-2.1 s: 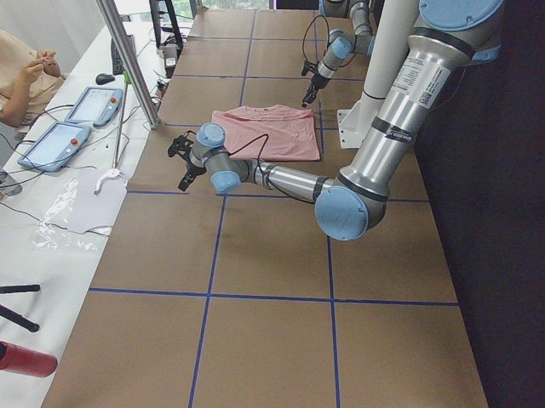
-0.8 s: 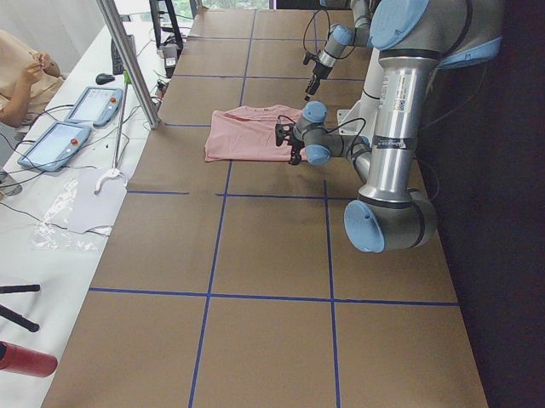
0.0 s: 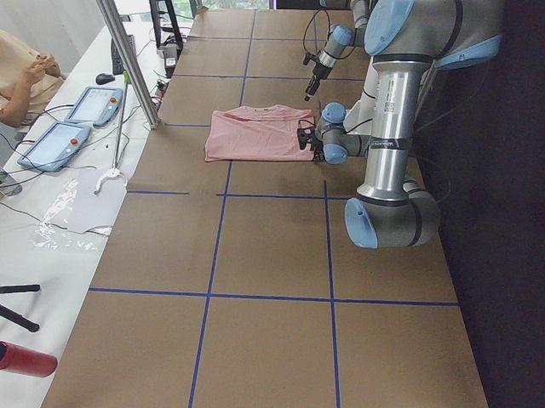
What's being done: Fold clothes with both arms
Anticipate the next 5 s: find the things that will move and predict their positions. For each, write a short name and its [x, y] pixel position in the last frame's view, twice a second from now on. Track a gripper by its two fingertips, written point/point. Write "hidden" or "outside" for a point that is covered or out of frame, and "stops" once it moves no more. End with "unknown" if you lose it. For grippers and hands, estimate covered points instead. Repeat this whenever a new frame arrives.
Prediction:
pink shirt: [262, 134] [262, 134] [262, 134] [262, 134] [262, 134] [262, 134] [262, 134] [262, 134] [262, 133] [269, 131] [293, 125]
robot's left gripper: [313, 160]/[312, 151] [318, 161]/[316, 152] [317, 156]/[317, 155] [317, 154]/[317, 154] [317, 153]/[317, 153] [317, 153]/[317, 153] [317, 153]/[317, 153] [316, 153]/[316, 153] [316, 153]/[316, 152] [322, 133]/[322, 133] [339, 104]/[338, 104]
robot's right gripper: [306, 101]/[307, 93] [306, 101]/[307, 94] [306, 101]/[307, 94] [304, 108]/[307, 101] [301, 113]/[303, 106] [301, 118]/[304, 110] [302, 119]/[305, 112] [303, 119]/[305, 113] [303, 116]/[304, 116] [308, 100]/[308, 99] [317, 75]/[318, 74]

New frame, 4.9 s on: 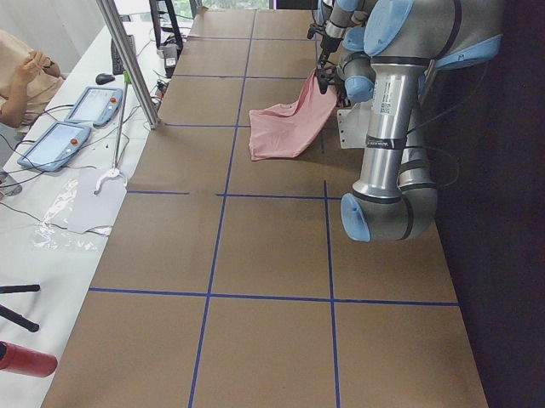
pink shirt: [293, 124] [290, 128] [287, 133] [284, 136] [281, 134] [278, 132] stops
robot's left gripper: [338, 105]/[338, 105] [319, 113]/[319, 113] [289, 132]/[289, 132] [278, 144]/[278, 144] [275, 146]/[275, 146] [272, 146]/[272, 145] [263, 146]/[265, 133] [263, 147]/[266, 131] stops
robot's right gripper: [317, 75]/[317, 75] [307, 83]/[307, 82] [280, 102]/[280, 102] [268, 112]/[268, 111] [263, 110]/[263, 110] [259, 111]/[261, 108] [263, 115]/[268, 104] [277, 123]/[279, 110] [260, 121]/[263, 108] [238, 117]/[243, 103] [237, 97]/[240, 85]

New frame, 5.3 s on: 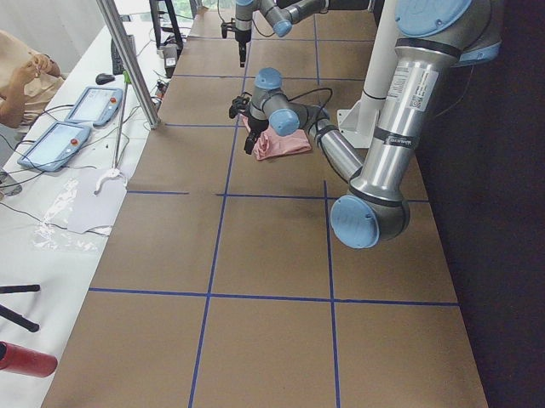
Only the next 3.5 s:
robot's left gripper: [249, 153]/[257, 137] [222, 195]/[238, 179] [214, 254]/[229, 232] [228, 300]/[241, 271] [235, 308]/[247, 277] [237, 311]/[248, 280] [241, 316]/[252, 285] [242, 317]/[253, 286]
robot's right gripper: [243, 68]/[242, 58] [257, 30]/[253, 21] [277, 14]/[275, 6] [282, 13]/[281, 4] stops

